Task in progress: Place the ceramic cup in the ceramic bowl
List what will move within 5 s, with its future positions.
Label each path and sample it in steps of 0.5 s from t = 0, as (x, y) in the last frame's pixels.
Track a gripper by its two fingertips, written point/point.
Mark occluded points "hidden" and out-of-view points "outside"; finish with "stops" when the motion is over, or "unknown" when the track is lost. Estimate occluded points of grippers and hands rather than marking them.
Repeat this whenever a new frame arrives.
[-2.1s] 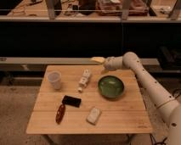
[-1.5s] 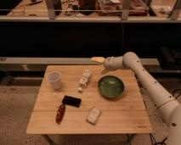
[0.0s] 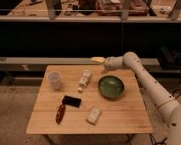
robot's right gripper: (100, 71)/(91, 61) (88, 72)/(78, 64) (81, 69)/(69, 63) (78, 70)/(68, 62) (75, 72)/(64, 64) (71, 71)/(59, 63) (69, 74)/(57, 66) (66, 77)/(54, 70) (65, 77)/(54, 71) (62, 76)/(57, 74) (63, 77)/(58, 74)

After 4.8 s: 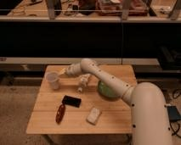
translucent white cup: (53, 80) (54, 80) (53, 80) (53, 81) (53, 81) (53, 81) (54, 80) (54, 74) (63, 69) (87, 68) (104, 77)
robot's right gripper: (62, 77)/(58, 74) (64, 77)/(56, 73) (66, 77)/(53, 71) (66, 77)/(52, 71) (66, 77)/(52, 72) (64, 78)/(53, 74) (60, 77)/(58, 76) (61, 73)/(60, 73) (70, 69)/(69, 68) (96, 69)/(95, 68) (112, 80)/(112, 79)

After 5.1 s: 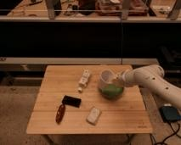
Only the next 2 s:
translucent white cup: (106, 79) (111, 78) (114, 79) (116, 81) (117, 84)
robot's right gripper: (113, 81)/(112, 80) (119, 79)/(118, 79) (122, 83)/(115, 77) (127, 87)/(114, 74) (124, 86)/(113, 72)

